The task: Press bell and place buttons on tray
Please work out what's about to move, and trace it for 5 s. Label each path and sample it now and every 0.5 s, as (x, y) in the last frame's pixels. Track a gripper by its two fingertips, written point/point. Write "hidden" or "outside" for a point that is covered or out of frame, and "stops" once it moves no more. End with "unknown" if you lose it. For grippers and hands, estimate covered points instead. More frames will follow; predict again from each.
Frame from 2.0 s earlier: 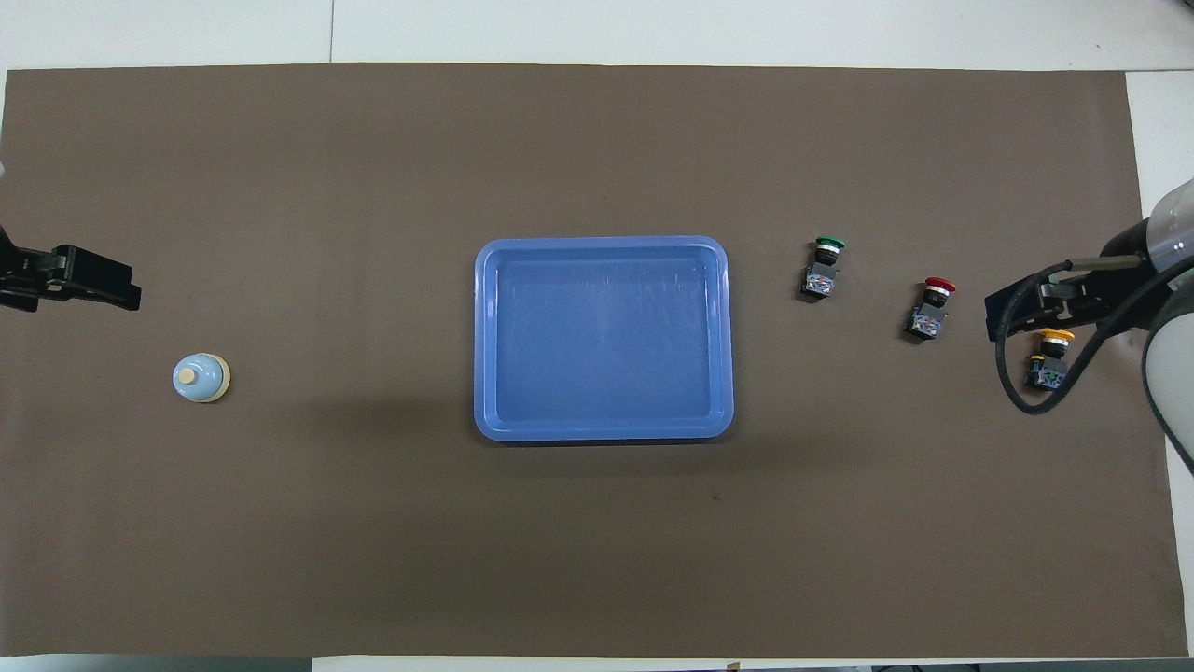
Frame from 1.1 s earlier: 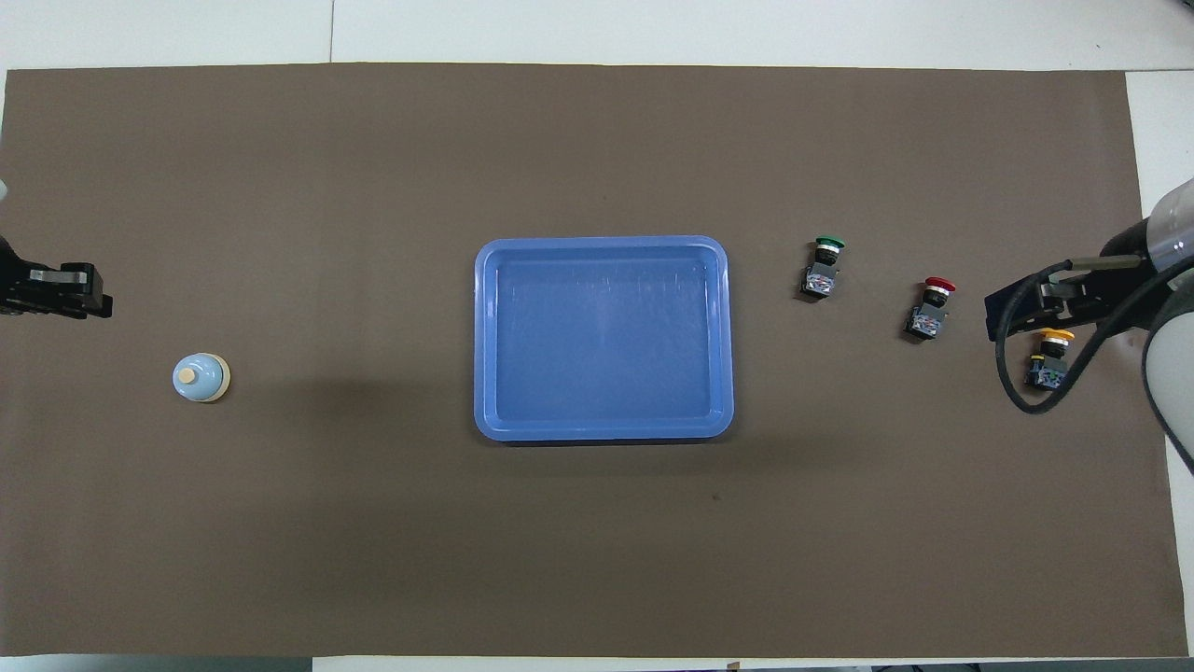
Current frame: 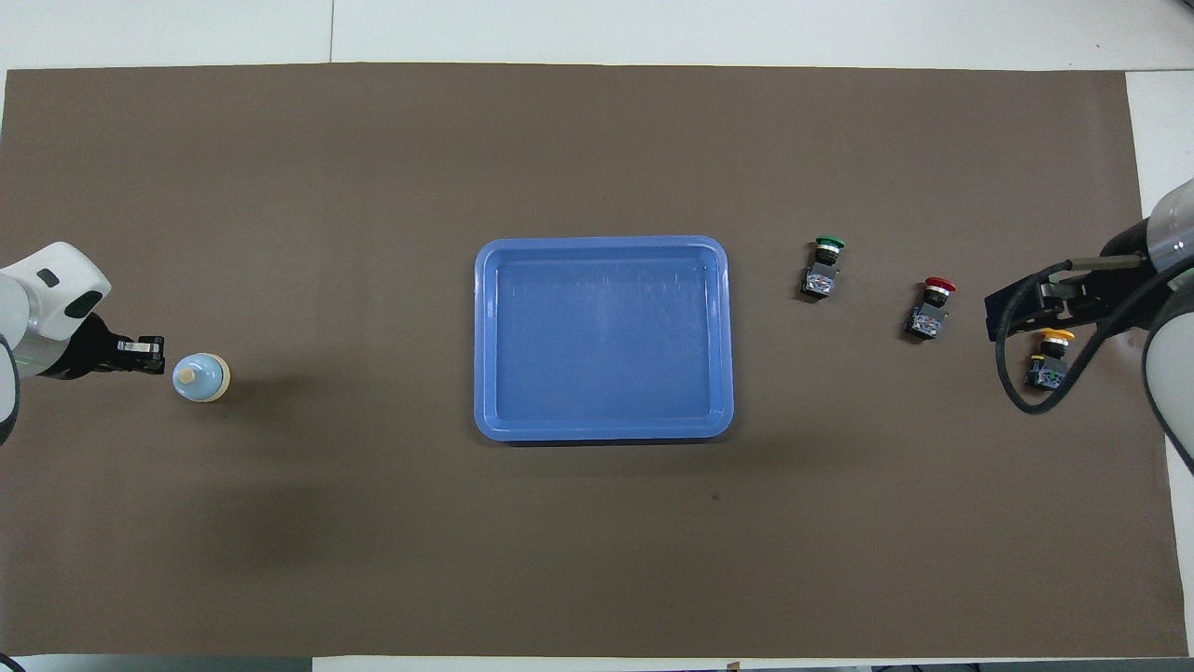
robot's left gripper: (164, 365)/(163, 365) (178, 372)/(177, 372) (117, 342)/(102, 343) (142, 357)/(54, 354) (157, 343)/(70, 342) (160, 336)/(72, 335) (140, 329)/(47, 328) (128, 330)/(34, 329) stops
robot's right gripper: (1098, 326)/(995, 329) (1098, 326)/(995, 329) (1098, 326)/(995, 329) (1098, 326)/(995, 329) (1098, 326)/(995, 329) (1099, 326)/(996, 329) (1072, 321)/(972, 320) (928, 332)/(851, 313) (872, 313)/(809, 291) (857, 281)/(797, 259) (836, 281)/(784, 262)

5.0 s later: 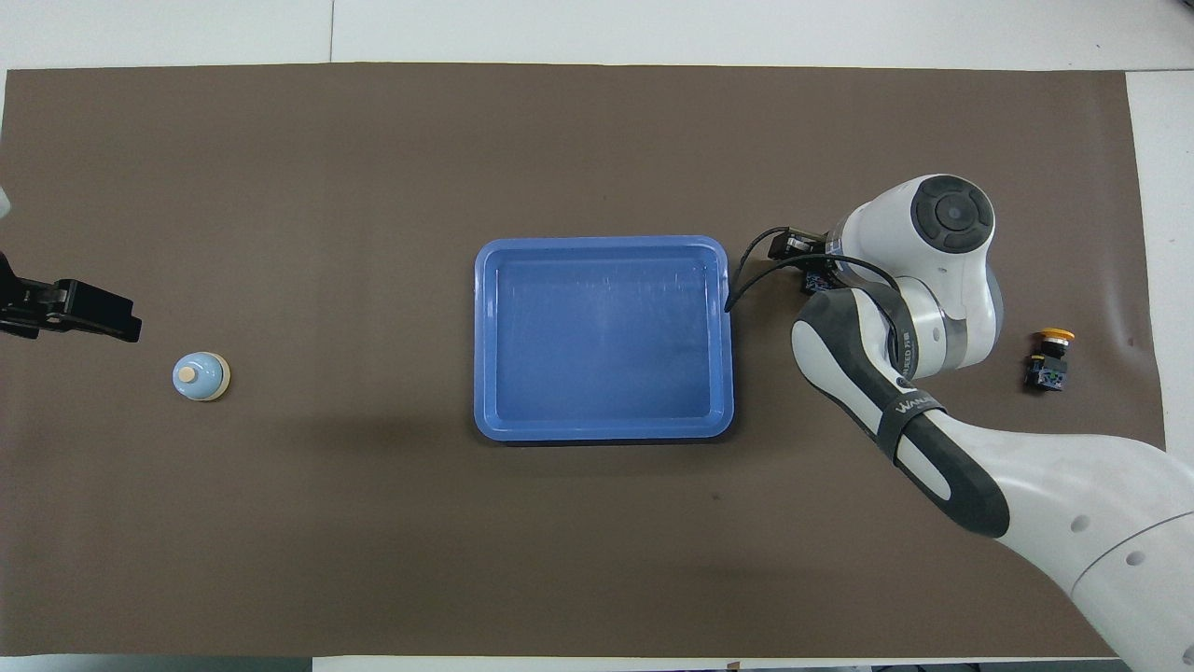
green push button: (823, 267) (819, 265) hidden hidden (667, 317) stops
robot's right gripper: (836, 282)/(783, 262) (824, 278)/(798, 269) (787, 274)/(758, 266) (685, 305)/(657, 298) (679, 327)/(652, 320) (697, 332)/(645, 313) (847, 294)/(776, 269) (963, 308)/(895, 283) (972, 346)/(908, 321) (961, 331)/(899, 307) (943, 328)/(897, 310)

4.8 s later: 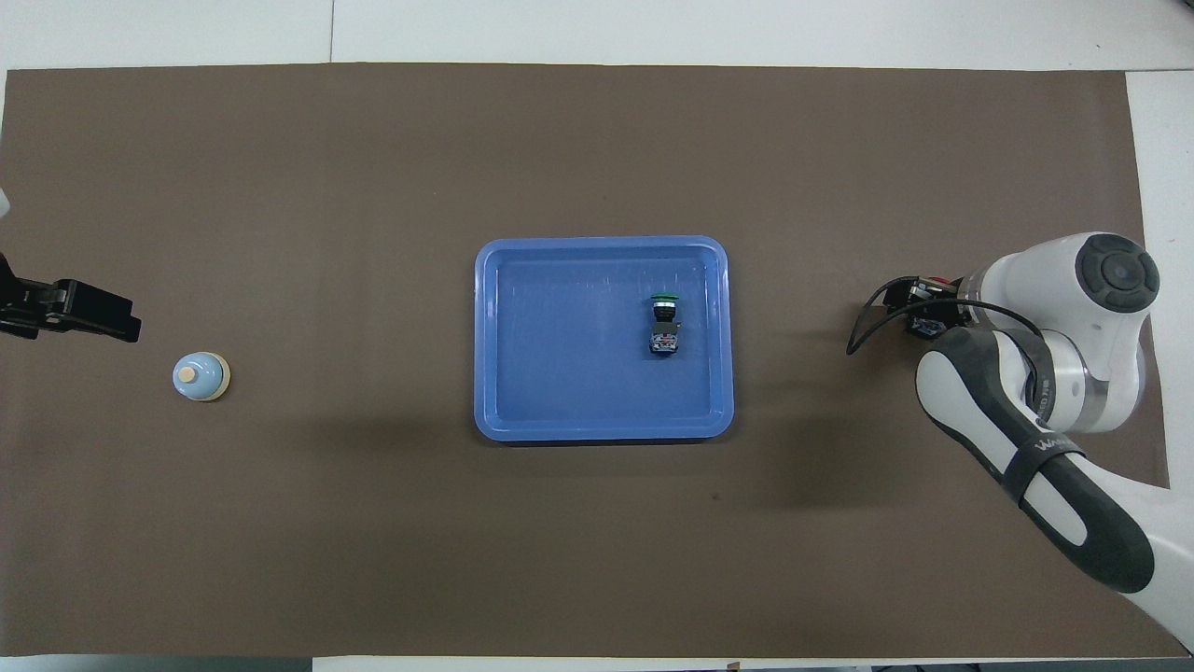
red push button: (931, 308) (926, 304) hidden hidden hidden hidden hidden (597, 317) stops
robot's right gripper: (951, 331)/(892, 308) (931, 326)/(904, 316) (897, 286)/(867, 277) (736, 303)/(705, 295) (622, 324)/(593, 317) (613, 328)/(585, 322) (616, 333)/(574, 322) (686, 323)/(621, 300) (920, 280)/(849, 257) (1063, 309)/(992, 291) (1091, 353)/(1023, 330)

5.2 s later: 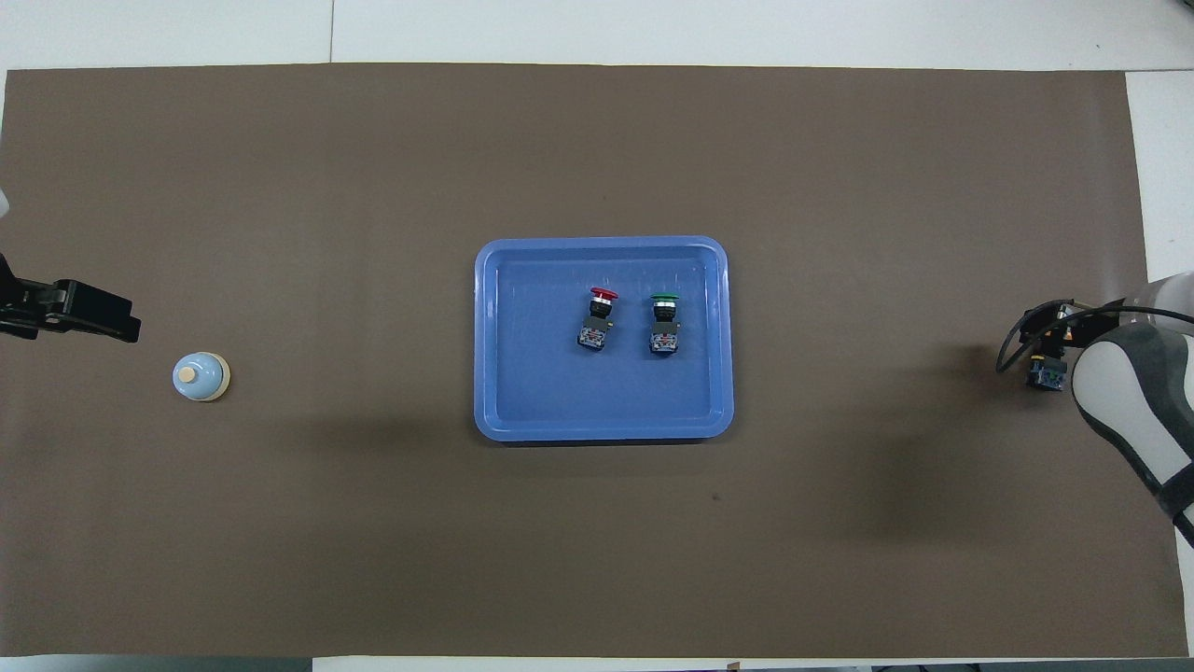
yellow push button: (1050, 360) (1050, 360) (1049, 359) (1047, 355) (1011, 330) (863, 300) (629, 325) hidden hidden hidden (526, 364)
robot's right gripper: (1098, 364)/(1029, 341) (1088, 376)/(1022, 355) (1064, 365)/(1014, 350) (1052, 366)/(1023, 358) (1019, 328)/(988, 321) (824, 307)/(792, 297) (625, 333)/(595, 322) (537, 367)/(507, 360) (536, 364)/(507, 359) (540, 369)/(509, 363) (628, 337)/(561, 314)

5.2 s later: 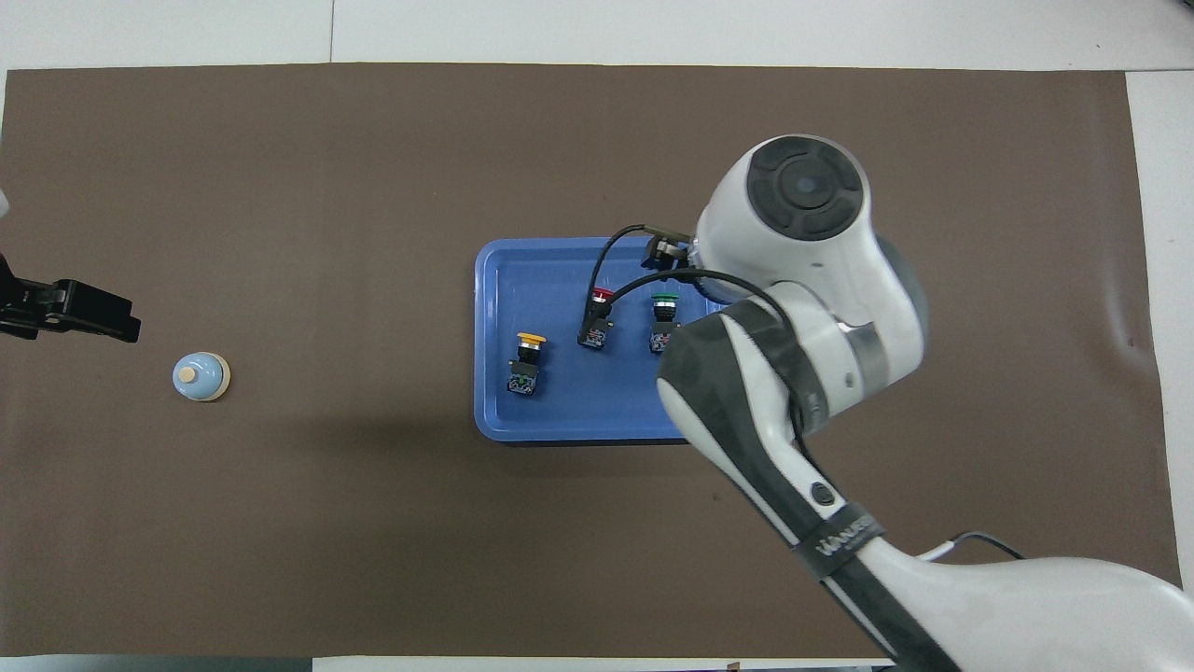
robot's left gripper: (127, 330)/(32, 329) (127, 330)/(32, 329) (127, 330)/(32, 329) (127, 330)/(32, 329) (127, 330)/(32, 329) (119, 339)/(30, 347) (121, 359)/(110, 361) (166, 374)/(166, 374) (191, 376)/(190, 376) (164, 369)/(159, 370) (119, 380)/(41, 382)
robot's right gripper: (743, 300)/(671, 274) (939, 285)/(853, 275) (1072, 339)/(969, 329) (1081, 343)/(977, 333) stops

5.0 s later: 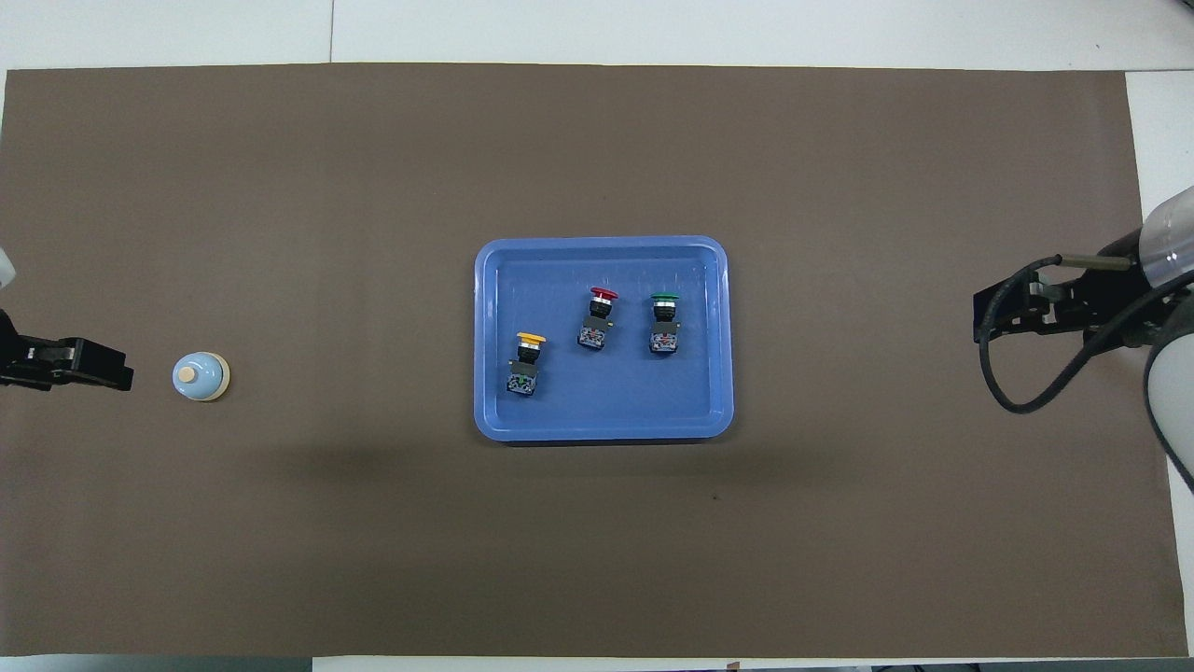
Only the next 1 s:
robot's left gripper: (120, 379)/(46, 381) (153, 371)/(60, 365) (153, 339)/(60, 334)

